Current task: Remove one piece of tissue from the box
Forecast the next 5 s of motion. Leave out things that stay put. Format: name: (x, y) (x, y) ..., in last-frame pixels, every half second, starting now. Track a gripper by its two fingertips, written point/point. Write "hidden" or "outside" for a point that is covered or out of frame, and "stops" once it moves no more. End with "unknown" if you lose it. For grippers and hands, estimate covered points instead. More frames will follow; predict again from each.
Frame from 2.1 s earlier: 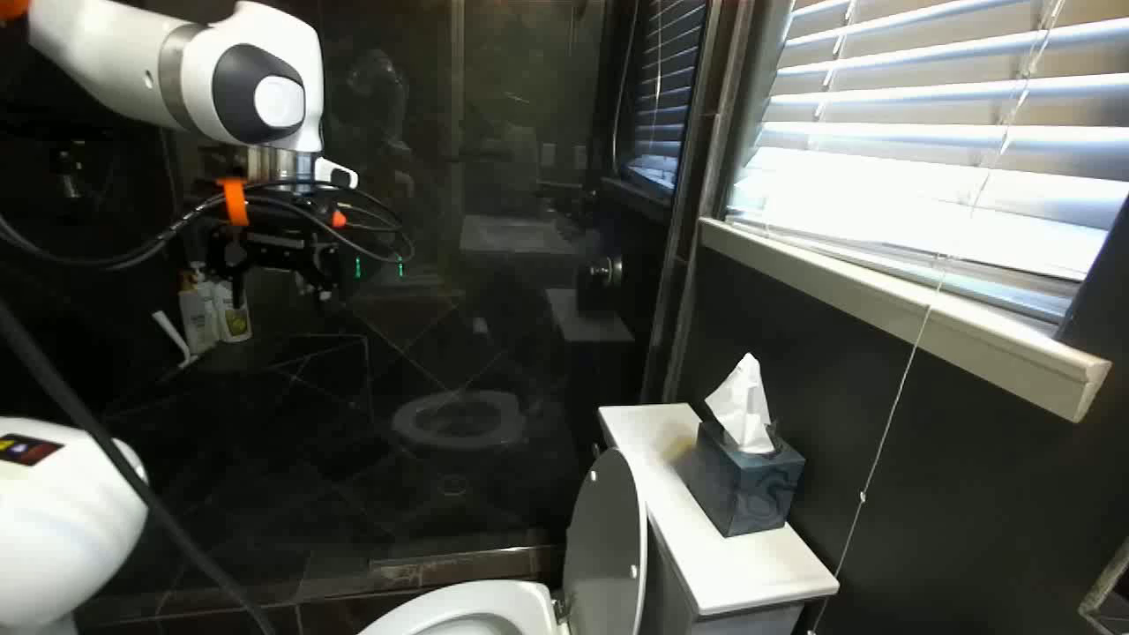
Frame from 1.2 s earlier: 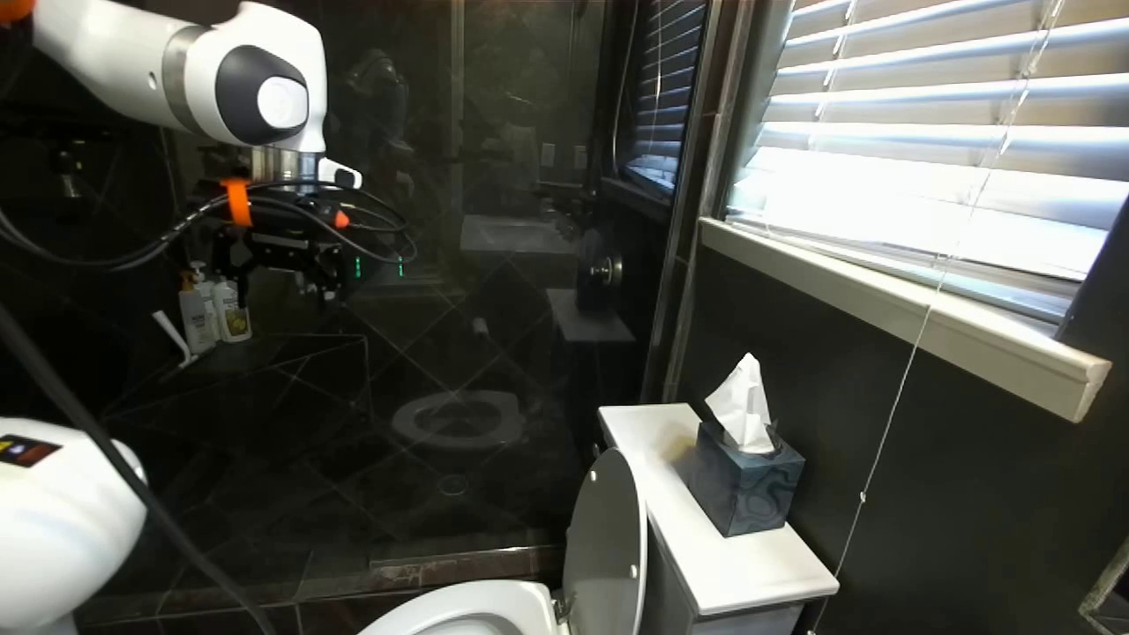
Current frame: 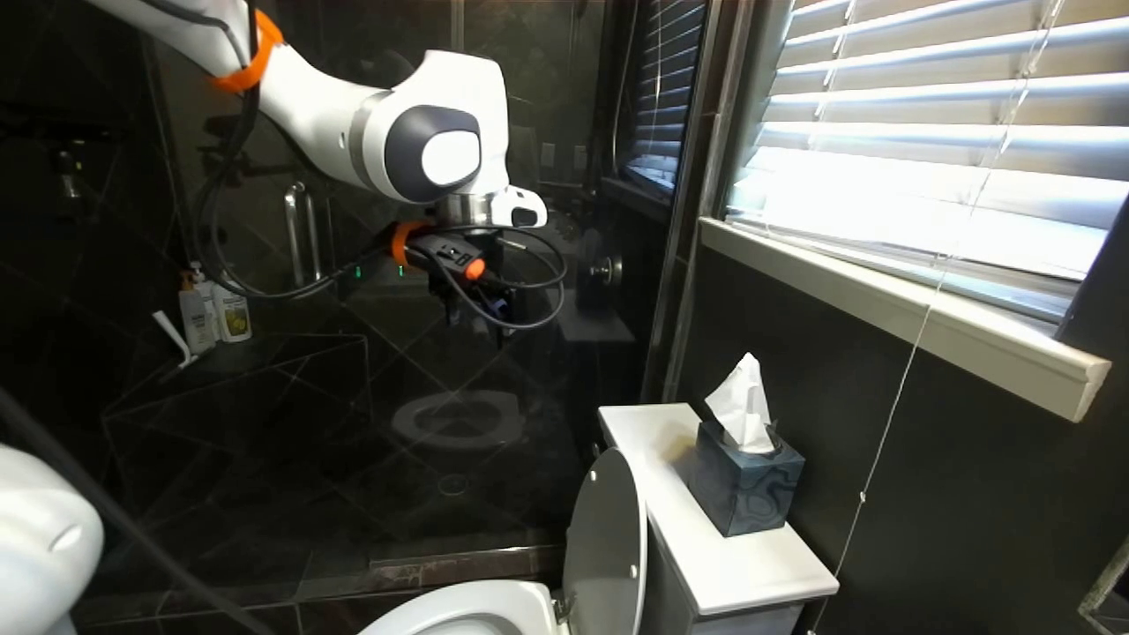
white tissue: (743, 407) (743, 407) (743, 407) (743, 407) (743, 407) (744, 408) (748, 411) (756, 408) (772, 392) (794, 376) (836, 402)
gripper: (508, 344)/(462, 323) (550, 340)/(507, 323) (650, 376)/(613, 356) (686, 374)/(655, 352) (702, 373)/(674, 348) (754, 382)/(731, 358) (757, 382)/(749, 372) (781, 358)/(781, 358) (811, 334)/(811, 334) (842, 317)/(842, 316) (895, 337)/(895, 336)

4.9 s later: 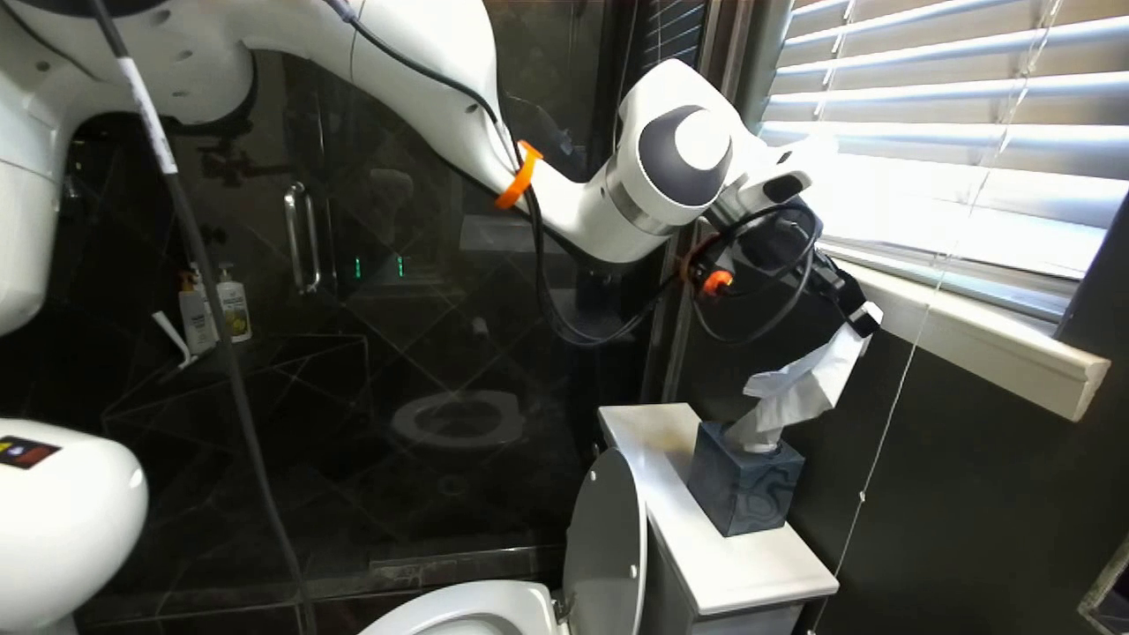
white tissue: (813, 376) (900, 473) (970, 566) (940, 617) hidden hidden hidden (873, 631) hidden hidden (822, 631)
gripper: (875, 328)/(874, 328) (955, 381)/(954, 380) (1013, 490)/(1012, 490) (959, 633)/(958, 632) outside outside outside outside outside outside outside/(798, 612)

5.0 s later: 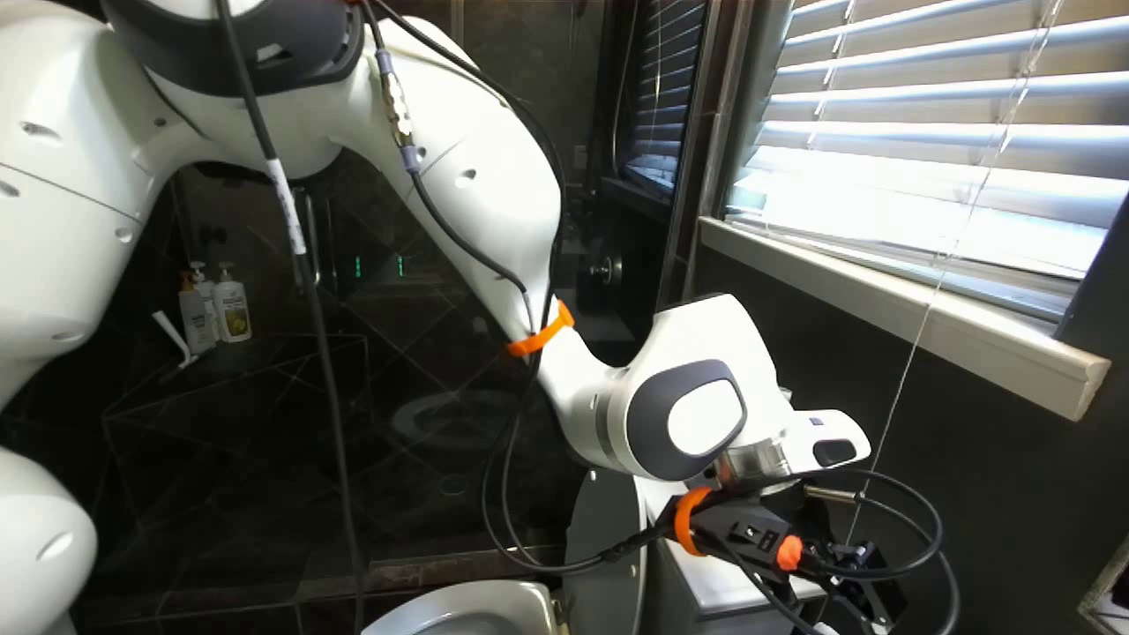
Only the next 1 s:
gripper: outside/(798, 612) (842, 595)/(758, 557) (744, 464)/(673, 432)

